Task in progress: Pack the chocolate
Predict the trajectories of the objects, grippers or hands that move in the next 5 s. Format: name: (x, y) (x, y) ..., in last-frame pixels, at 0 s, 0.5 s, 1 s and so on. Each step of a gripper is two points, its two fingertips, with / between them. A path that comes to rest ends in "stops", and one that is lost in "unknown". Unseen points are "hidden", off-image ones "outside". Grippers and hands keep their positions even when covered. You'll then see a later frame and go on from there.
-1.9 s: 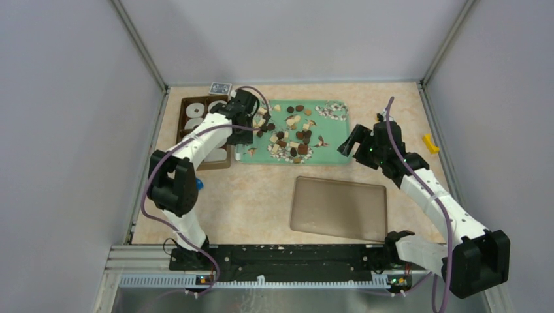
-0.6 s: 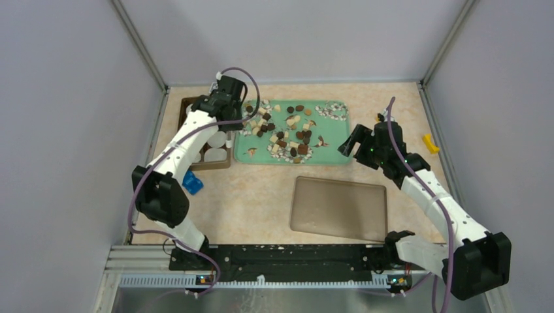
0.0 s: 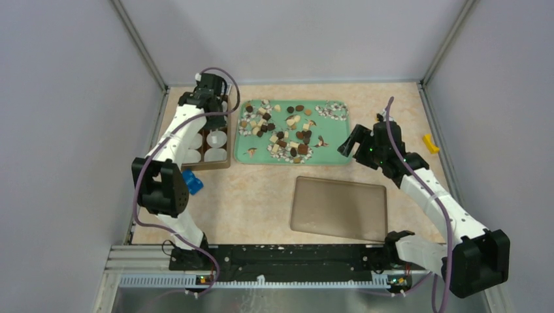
metal tongs: (217, 114) (218, 112) (218, 109) (237, 125) (251, 139) (255, 139) (234, 130) (202, 127) (194, 134) (195, 134) (190, 127)
robot's left gripper: (211, 128)/(218, 127) (212, 129)/(221, 128) (217, 125)/(221, 125) (243, 148)/(251, 148) (246, 153)/(256, 153) (252, 149)/(258, 149) (243, 143)/(249, 143) (194, 138)/(201, 136) (193, 151)/(199, 149) (192, 152)/(200, 149) (193, 142)/(197, 140)

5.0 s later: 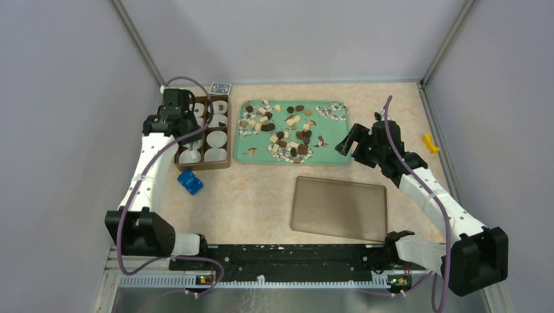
metal tongs: (190, 126) (250, 151) (258, 152) (260, 155) (249, 152) (211, 144) (192, 153) (192, 159) (189, 147) (240, 154) (268, 156)
robot's left gripper: (193, 140)/(198, 138) (247, 161)/(254, 162) (254, 165)/(263, 167) (257, 167)/(265, 169) (253, 161)/(259, 163) (198, 151)/(205, 150) (189, 168)/(196, 165) (189, 175)/(198, 172) (187, 162)/(193, 160) (242, 162)/(247, 163) (268, 168)/(274, 169)

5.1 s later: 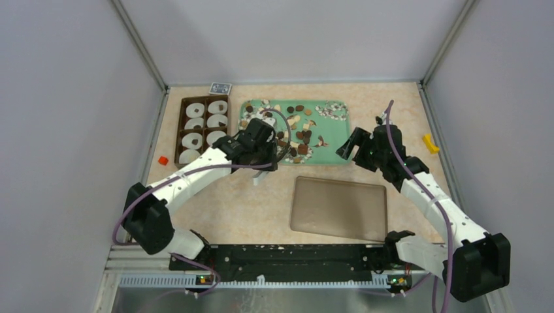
metal tongs: (272, 156) (275, 154) (279, 152) (281, 152) (284, 153) (287, 153) (288, 152) (288, 154) (288, 157) stops
robot's left gripper: (270, 167)/(277, 167) (274, 167)/(282, 167) (278, 161)/(285, 162) (280, 164)/(287, 164) (278, 162)/(286, 162) (281, 164)/(289, 165) (279, 161)/(289, 162) (280, 166)/(289, 168) stops

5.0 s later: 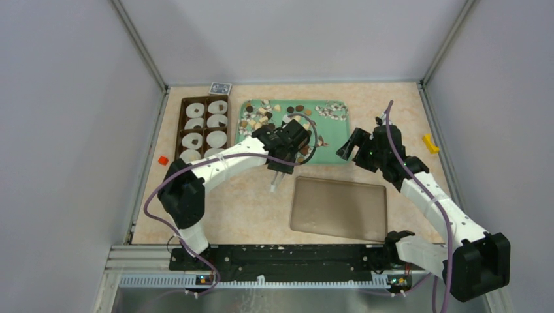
metal tongs: (288, 161) (287, 159) (244, 135) (232, 143) (220, 152) (213, 152) (239, 150) (275, 154) (284, 159) (285, 161) (275, 154)
robot's left gripper: (279, 170)/(288, 172) (278, 168)/(285, 170) (240, 143)/(248, 143) (210, 160)/(218, 159) (211, 165)/(218, 164) (209, 170)/(218, 168) (211, 146)/(217, 145) (275, 165)/(282, 166) (278, 169)/(288, 171) (281, 173)/(288, 175) (271, 162)/(278, 164)

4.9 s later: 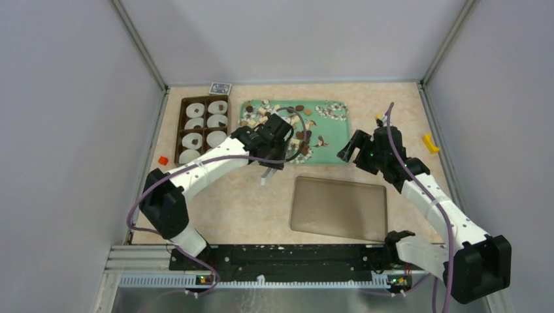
metal tongs: (280, 156) (244, 146) (211, 137) (211, 134) (217, 135) (232, 159) (247, 185) (260, 206) stops
robot's left gripper: (274, 165)/(281, 167) (220, 140)/(228, 138) (212, 151)/(219, 149) (211, 150)/(219, 148) (219, 143)/(223, 142) (250, 183)/(254, 184) (250, 198)/(257, 199) (246, 200)/(264, 202) (282, 184)/(298, 193) (321, 176)/(332, 192) (329, 176)/(336, 193)
robot's right gripper: (339, 154)/(357, 162) (339, 154)/(357, 162) (339, 154)/(357, 162) (339, 154)/(357, 162) (339, 154)/(357, 162) (339, 154)/(357, 162) (333, 159)/(351, 166) (311, 180)/(330, 183) (348, 156)/(366, 165) (377, 155)/(394, 168) (386, 159)/(404, 174)

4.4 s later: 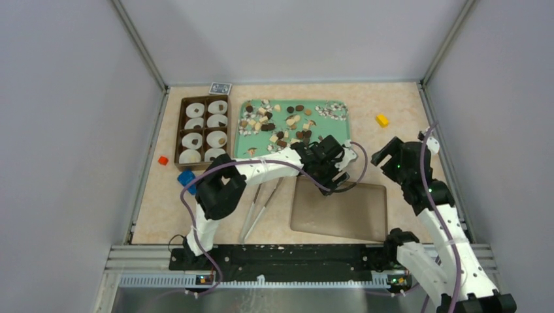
brown rectangular box lid: (338, 208) (344, 208) (349, 208) (346, 194) (336, 173) (322, 154) (317, 146) (321, 147) (314, 153) (308, 153) (304, 148)
robot's left gripper: (319, 177)/(331, 193) (329, 174)/(336, 192) (340, 184)/(340, 184) (336, 176)/(336, 176) (320, 145)/(320, 145) (296, 131)/(296, 131) (293, 127)/(293, 127) (287, 124)/(301, 132) (275, 128)/(288, 137) (282, 152)/(286, 159) (283, 150)/(284, 151)
robot's right gripper: (375, 155)/(392, 168) (384, 160)/(402, 174) (404, 157)/(421, 173) (406, 153)/(426, 170) (385, 147)/(406, 162) (360, 147)/(380, 159) (338, 150)/(351, 156) (338, 142)/(338, 142) (331, 148)/(331, 148) (322, 145)/(322, 145) (319, 136)/(322, 133)

